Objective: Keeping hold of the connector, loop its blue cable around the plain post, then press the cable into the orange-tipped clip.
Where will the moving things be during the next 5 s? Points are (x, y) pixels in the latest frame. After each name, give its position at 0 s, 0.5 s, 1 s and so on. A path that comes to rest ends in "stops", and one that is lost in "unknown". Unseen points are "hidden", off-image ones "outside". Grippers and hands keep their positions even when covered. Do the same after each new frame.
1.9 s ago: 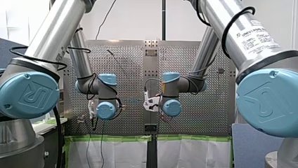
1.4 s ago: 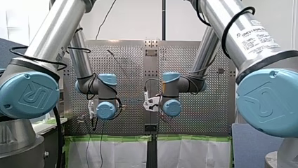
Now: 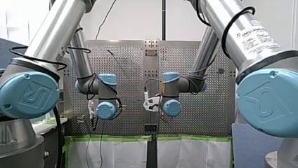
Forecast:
blue cable with connector: (112, 128) (112, 128) (112, 128) (112, 128) (112, 128) (112, 128) (112, 128) (109, 129) (107, 132) (108, 127) (107, 119)
robot's left gripper: (117, 102) (117, 102) (117, 102) (117, 102) (117, 102) (117, 102) (117, 102) (112, 110) (113, 110) (112, 104) (114, 89)
robot's right gripper: (160, 99) (160, 99) (160, 99) (160, 99) (160, 99) (160, 99) (160, 99) (161, 104) (162, 120) (160, 113) (156, 95)

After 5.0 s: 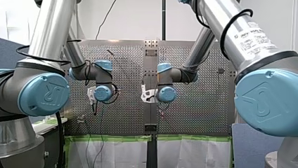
blue cable with connector: (107, 119) (105, 109) (103, 101) (100, 94) (99, 91) (100, 92) (97, 94) (93, 98) (93, 101) (95, 103) (98, 104)
robot's left gripper: (114, 89) (113, 73) (110, 59) (106, 44) (105, 40) (103, 37) (98, 38) (98, 46) (97, 51) (99, 59) (99, 60)
robot's right gripper: (156, 95) (155, 74) (152, 55) (149, 53) (147, 47) (147, 45) (144, 50) (141, 52) (141, 53) (142, 62) (141, 72)

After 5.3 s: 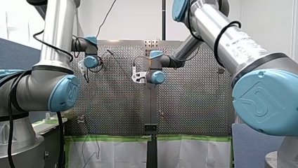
blue cable with connector: (99, 104) (102, 104) (105, 103) (106, 101) (106, 99) (107, 97) (107, 96) (108, 95) (109, 93) (110, 92) (111, 91)
robot's left gripper: (99, 62) (99, 70) stops
robot's right gripper: (141, 77) (140, 90) (140, 110) (144, 124) (152, 138) (160, 150) (164, 153) (167, 142) (169, 130) (173, 119) (179, 116)

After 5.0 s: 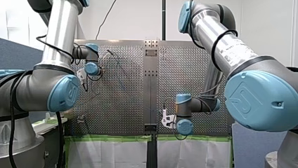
robot's right gripper: (180, 116) (182, 123) (188, 124) (186, 124) stops

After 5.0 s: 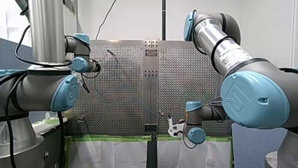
robot's left gripper: (98, 67) (98, 54) (98, 45) (98, 38) (101, 39) (102, 31) (103, 43) (102, 47) (101, 47) (99, 46) (109, 47)

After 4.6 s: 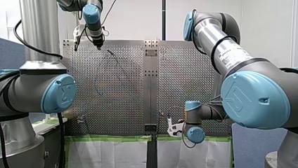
robot's left gripper: (99, 46) (111, 48) (122, 48) (123, 57) (120, 58) (124, 61) (120, 62) (118, 61) (118, 71) (117, 78) (119, 84)

